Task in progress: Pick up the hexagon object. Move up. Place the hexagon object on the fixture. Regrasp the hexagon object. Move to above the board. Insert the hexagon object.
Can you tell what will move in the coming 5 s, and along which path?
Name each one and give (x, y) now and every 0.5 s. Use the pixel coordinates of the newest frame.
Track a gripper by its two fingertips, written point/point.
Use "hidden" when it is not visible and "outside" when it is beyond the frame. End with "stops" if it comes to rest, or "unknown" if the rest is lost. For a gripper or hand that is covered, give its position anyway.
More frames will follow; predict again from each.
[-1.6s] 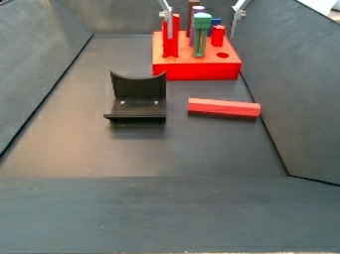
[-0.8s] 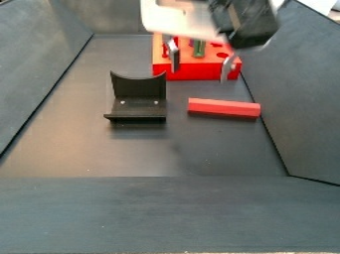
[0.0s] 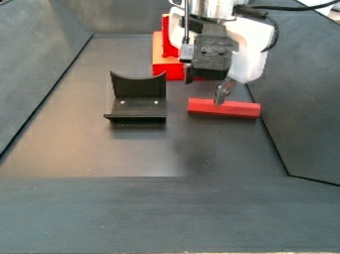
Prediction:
red hexagonal peg: (224, 108) (224, 108) (224, 108) (224, 108) (224, 108) (224, 107) (225, 108) (227, 107) (231, 90) (235, 69) (238, 47)
gripper: (189, 84)/(216, 102) (199, 87)/(217, 106) (200, 89)/(211, 110) (197, 92)/(201, 113) (197, 99)/(196, 120) (197, 105)/(196, 114) (197, 105)/(197, 115) (199, 104)/(199, 114) (201, 88)/(201, 97) (203, 68)/(203, 77) (207, 41)/(208, 50)

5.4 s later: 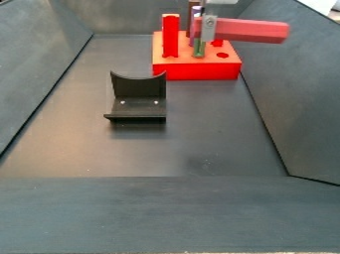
red hexagonal peg: (241, 30) (211, 29) (182, 29) (157, 25) (136, 20) (135, 19) (137, 29) (139, 58) (138, 76) (138, 80) (138, 80)
gripper: (202, 32)/(205, 40) (176, 35)/(184, 42) (153, 37)/(166, 44) (131, 34)/(149, 40) (122, 32)/(144, 36) (123, 32)/(145, 32) (127, 43)/(149, 43) (131, 73)/(149, 72) (130, 99)/(147, 99) (118, 102)/(155, 101) (112, 79)/(154, 78)

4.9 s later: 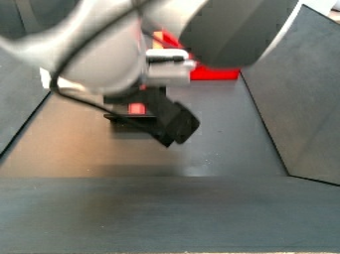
gripper: (113, 85)/(154, 84) (108, 57)/(152, 56) (105, 10)/(150, 7) outside outside outside outside outside (113, 12)/(157, 10) (117, 45)/(157, 43) (119, 64)/(156, 62)

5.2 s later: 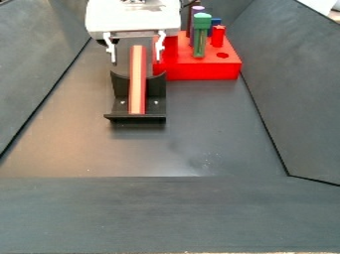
red hexagonal peg: (138, 80) (138, 80) (139, 57) (138, 27) (140, 3) (162, 0) hidden hidden hidden (227, 0) (246, 8)
gripper: (119, 64)/(156, 62) (129, 63)/(146, 63) (128, 41)/(147, 38) (124, 5)/(146, 2) outside outside outside outside outside outside outside

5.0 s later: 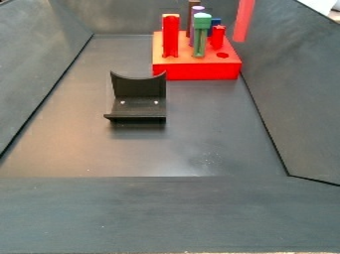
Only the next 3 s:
red hexagonal peg: (246, 8) (236, 12) (229, 18) (229, 24) (229, 26) (226, 31) (225, 35)
gripper: outside outside outside (224, 4)/(239, 7) (225, 6)/(240, 8) (221, 11)/(235, 14) (218, 24)/(232, 26)

